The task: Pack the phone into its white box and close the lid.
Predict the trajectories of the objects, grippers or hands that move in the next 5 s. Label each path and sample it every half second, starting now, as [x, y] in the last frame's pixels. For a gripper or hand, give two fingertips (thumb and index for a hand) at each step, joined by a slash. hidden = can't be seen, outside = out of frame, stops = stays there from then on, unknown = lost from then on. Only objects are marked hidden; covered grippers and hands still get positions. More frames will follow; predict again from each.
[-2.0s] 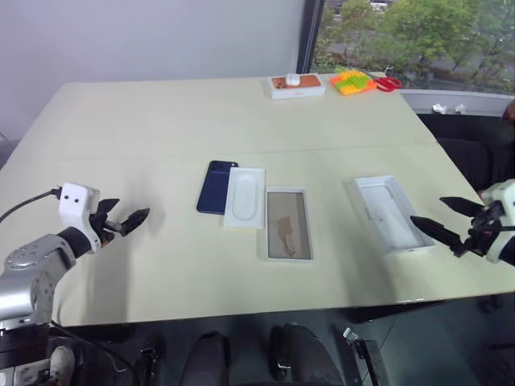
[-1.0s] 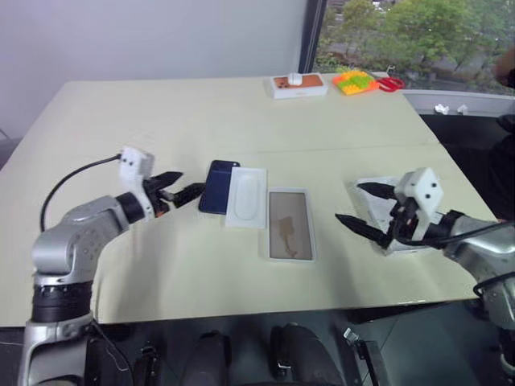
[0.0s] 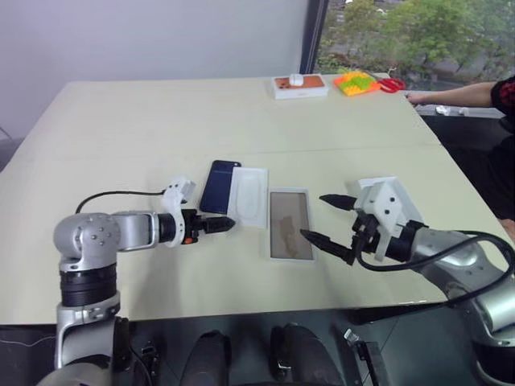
white insert tray: [246, 197] [252, 196] [255, 184] [259, 172] [277, 190] [294, 208] [295, 218] [298, 220] [300, 221] [298, 224] [298, 237]
white box base with brown interior: [290, 224] [295, 224] [295, 225] [299, 225] [299, 225] [299, 225] [299, 225] [299, 225] [299, 225] [299, 228] [299, 240]
left gripper: [235, 222]/[233, 226] [249, 216]/[245, 221] [238, 216]/[237, 219] [240, 210]/[238, 214] [261, 224]/[259, 228] [282, 239]/[280, 242] [273, 229]/[274, 236] [200, 191]/[220, 211] [211, 203]/[226, 236] [209, 206]/[223, 239] [208, 207]/[222, 240]
right gripper: [319, 197]/[300, 230] [306, 198]/[286, 233] [302, 201]/[283, 236] [308, 201]/[290, 236] [326, 198]/[307, 232] [343, 195]/[323, 228] [335, 195]/[318, 224] [310, 197]/[304, 208] [292, 207]/[292, 210] [290, 240]/[290, 242] [289, 257]/[289, 259]
human hand on the left: [413, 105]/[406, 97] [430, 106]/[419, 100] [478, 101]/[458, 108] outside outside outside outside outside outside outside outside

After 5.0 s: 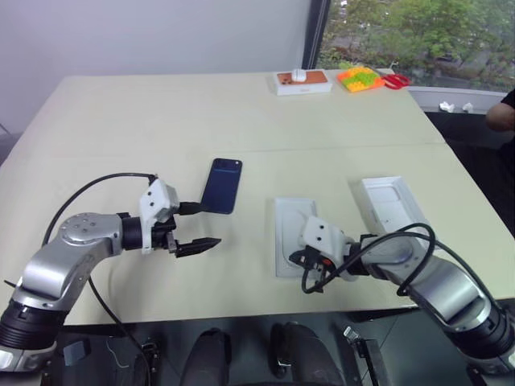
dark blue phone: [224, 187] [224, 187] [218, 187] [218, 187] [218, 187] [216, 187] [213, 188] [211, 189] [240, 193] [273, 201] [286, 223]
left gripper: [208, 207]/[222, 240] [198, 201]/[213, 231] [179, 175]/[203, 191] [192, 183]/[201, 190] [218, 190]/[205, 195] [215, 192]/[204, 198] [212, 195]/[204, 201] [208, 199]/[203, 204] [234, 209]/[228, 214] [264, 220]/[259, 225] [279, 240]/[274, 245]
right gripper: [289, 257]/[289, 259] [306, 219]/[306, 221] [285, 190]/[285, 192] [255, 196]/[255, 199] [227, 203]/[227, 205] [228, 201]/[228, 203] [231, 199]/[231, 201] [234, 197]/[234, 199] [270, 197]/[270, 199] [313, 197]/[313, 199] [325, 211]/[325, 213]

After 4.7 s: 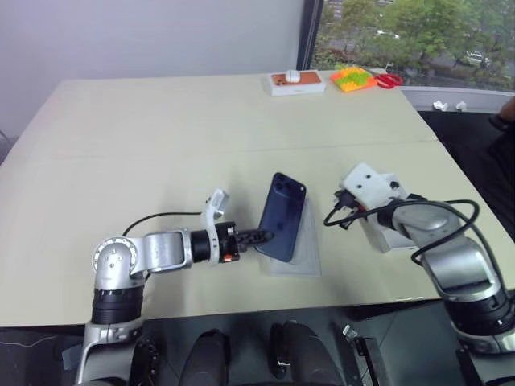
dark blue phone: [281, 216] [290, 227] [294, 233] [293, 234] [293, 236] stops
white box lid with blue phone picture: [394, 213] [394, 213] [398, 215] [401, 216] [401, 216] [401, 216] [401, 216] [401, 216] [401, 216] [401, 216] [393, 192]
left gripper: [274, 235]/[270, 239] [281, 244]/[277, 249] [290, 246]/[283, 252] [280, 247]/[272, 252] [232, 220]/[239, 234] [219, 210]/[230, 239] [226, 217]/[233, 250] [221, 202]/[231, 235] [229, 200]/[237, 234] [238, 211]/[241, 246] [235, 209]/[239, 243]
right gripper: [334, 193]/[334, 195] [318, 223]/[318, 225] [313, 234]/[313, 236] [315, 226]/[315, 229] [308, 219]/[308, 221] [284, 221]/[284, 224] [275, 224]/[275, 226] [307, 212]/[307, 215] [354, 216]/[353, 218] [381, 211]/[365, 217] [380, 192]/[367, 198]

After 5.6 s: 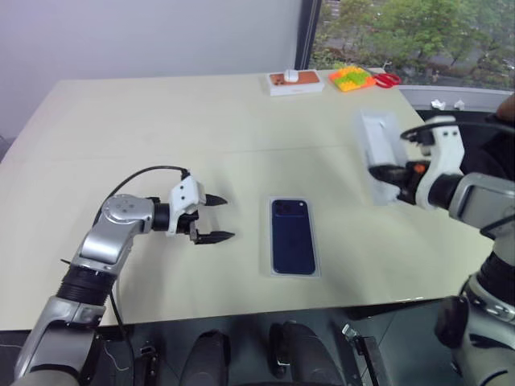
white box lid with blue phone picture: [381, 157] [272, 179] [256, 208] [270, 215] [279, 223] [282, 228] [287, 230] [292, 232] [298, 234] stops
left gripper: [228, 202]/[235, 234] [210, 189]/[222, 216] [213, 186]/[226, 214] [249, 190]/[258, 221] [262, 195]/[265, 210] [252, 205]/[252, 207] [253, 216]/[253, 218] [262, 226]/[261, 228] [270, 236]/[270, 238] [272, 237]/[271, 239] [265, 228]/[264, 230]
right gripper: [372, 167]/[369, 170] [271, 184]/[268, 182] [255, 206]/[251, 203] [290, 194]/[286, 188] [321, 189]/[318, 185] [333, 204]/[332, 209] [332, 218]/[333, 226] [327, 225]/[328, 230] [323, 232]/[323, 235] [324, 236]/[324, 238] [333, 233]/[333, 235]
human hand on the left: outside outside outside outside outside outside outside outside [417, 107]/[410, 99] [420, 111]/[413, 103] [446, 124]/[438, 121]
human hand on the right: outside outside outside outside outside outside outside outside [478, 144]/[461, 148] [483, 185]/[474, 184] [493, 188]/[481, 189]

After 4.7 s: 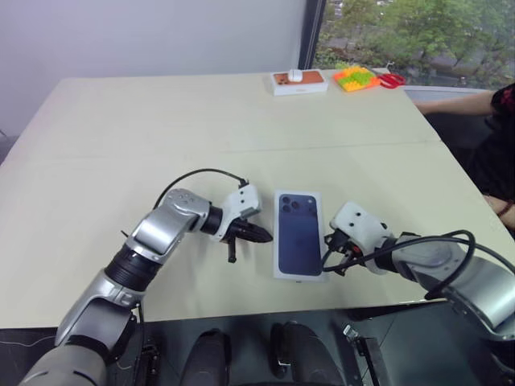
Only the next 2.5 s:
left gripper: [273, 237]/[272, 240] [260, 221]/[259, 224] [295, 197]/[294, 199] [250, 195]/[250, 198] [205, 194]/[206, 196] [179, 193]/[179, 195]
right gripper: [324, 237]/[324, 240] [340, 230]/[340, 232] [312, 246]/[312, 249] [340, 227]/[340, 229] [369, 208]/[369, 210] [382, 195]/[382, 197]
human hand on the left: [422, 113]/[414, 106] [462, 130]/[454, 131] outside outside outside outside
human hand on the right: [492, 198]/[484, 197] [494, 182]/[480, 184] [495, 164]/[485, 176] [499, 171]/[489, 184] [502, 178]/[492, 193] [499, 177]/[489, 193]

